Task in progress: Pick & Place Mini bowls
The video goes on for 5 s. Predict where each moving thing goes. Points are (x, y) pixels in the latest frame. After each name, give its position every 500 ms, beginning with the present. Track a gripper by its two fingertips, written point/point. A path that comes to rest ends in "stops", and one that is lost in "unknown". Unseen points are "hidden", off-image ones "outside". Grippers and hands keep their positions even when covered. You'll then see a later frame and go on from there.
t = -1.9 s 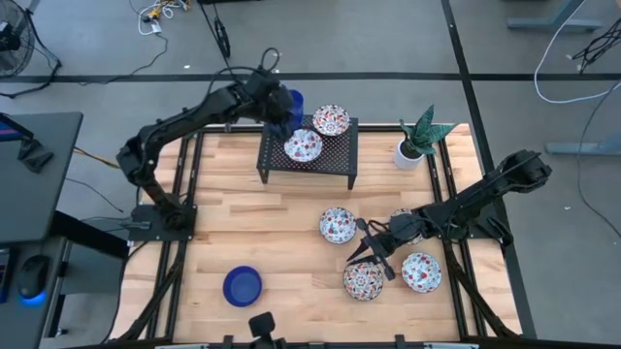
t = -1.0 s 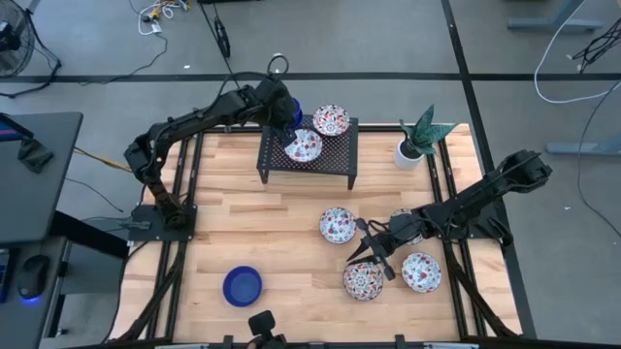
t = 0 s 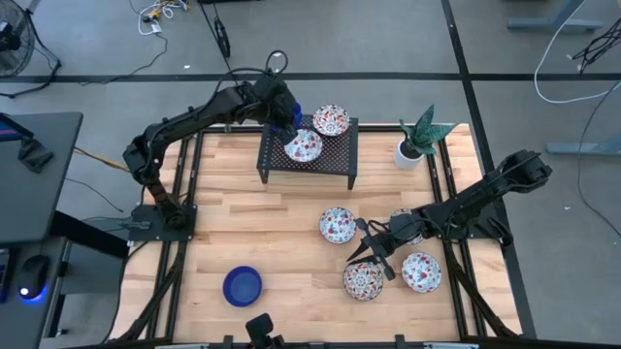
robot's left gripper: (292, 118)/(295, 123) (295, 123)/(295, 123) (288, 149)/(288, 149) (278, 205)/(278, 205) (277, 233)/(277, 233) stops
robot's right gripper: (349, 265)/(347, 262) (349, 265)/(347, 262) (351, 265)/(349, 262) (351, 264)/(350, 261) (348, 266)/(347, 262) (367, 279)/(365, 275) (379, 304)/(374, 292) (371, 300)/(367, 291) stops

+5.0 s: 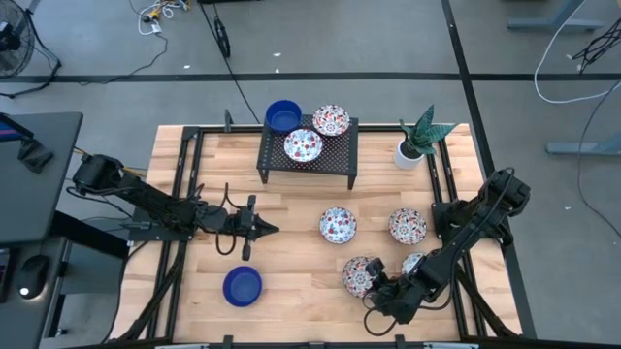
red floral patterned bowl: (362, 277) (356, 272) (333, 187) (323, 109) (330, 106) (331, 113) stops
robot's right gripper: (370, 297)/(367, 292) (364, 289)/(364, 289) (337, 208)/(337, 208) (323, 127)/(323, 126) (332, 125)/(332, 124) (334, 132)/(334, 132) stops

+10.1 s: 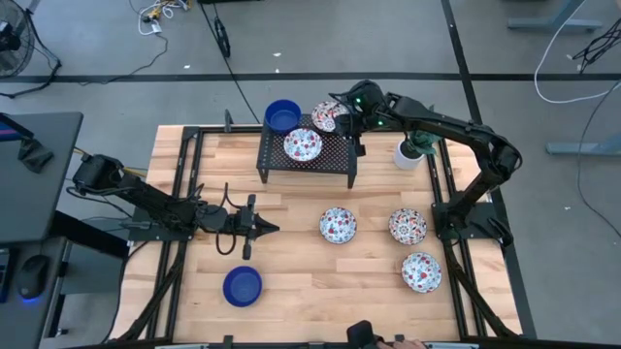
white bowl with red and blue pattern: (338, 225) (338, 225) (338, 225) (338, 225) (338, 225) (338, 225) (330, 208) (320, 188) (310, 167) (307, 156) (304, 145)
robot's left gripper: (279, 228)/(279, 229) (279, 228)/(279, 229) (279, 229)/(279, 230) (301, 232)/(301, 233) (328, 239)/(325, 246) (333, 235)/(329, 246) (330, 236)/(329, 237) (320, 239)/(319, 240) (305, 182)/(305, 183) (302, 159)/(302, 160) (302, 155)/(302, 156)
robot's right gripper: (334, 133)/(334, 132) (330, 129)/(330, 129) (338, 206)/(338, 206) (352, 259)/(351, 259) (353, 247)/(353, 246) stops

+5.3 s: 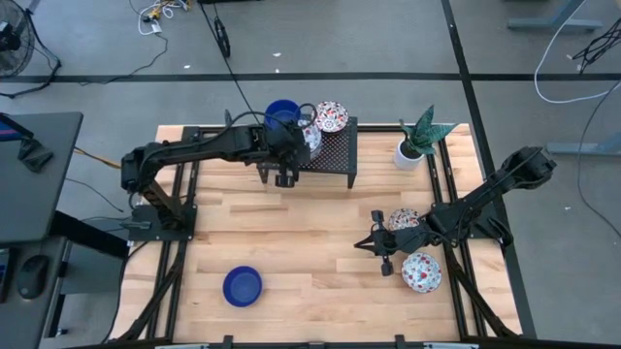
robot's left gripper: (302, 154)/(302, 155) (304, 156)/(304, 157) (302, 156)/(302, 157) (302, 155)/(302, 158) (304, 152)/(303, 160) (303, 158)/(303, 158) (314, 151)/(314, 151) (324, 145)/(324, 145) (322, 144)/(322, 144) (321, 147)/(321, 147) (280, 234)/(280, 234)

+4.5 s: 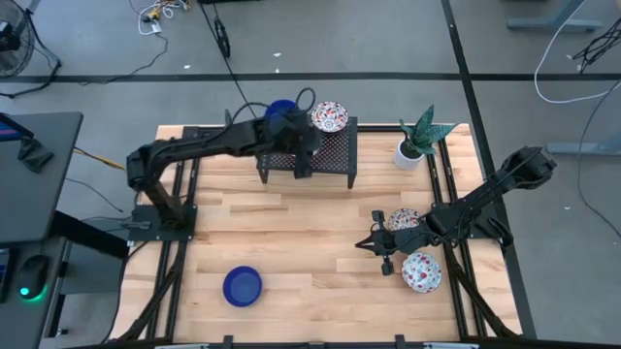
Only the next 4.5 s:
blue bowl: (243, 286) (243, 286) (243, 286) (243, 286) (243, 286) (243, 285) (246, 281) (260, 210) (280, 129) (290, 102)
robot's left gripper: (321, 147)/(321, 147) (280, 234)/(280, 234) (265, 281)/(265, 286) (250, 298)/(252, 315) (251, 295)/(253, 308) (246, 296)/(248, 308) (248, 300)/(248, 300) (241, 257)/(241, 257) (278, 154)/(278, 154) (285, 122)/(285, 122)
robot's right gripper: (355, 246)/(355, 246) (355, 246)/(355, 246) (349, 236)/(349, 236) (344, 229)/(344, 228) (345, 229)/(345, 229) (345, 230)/(345, 229) (345, 230)/(345, 229) (345, 230)/(345, 229) (346, 239)/(346, 238) (348, 246)/(348, 245)

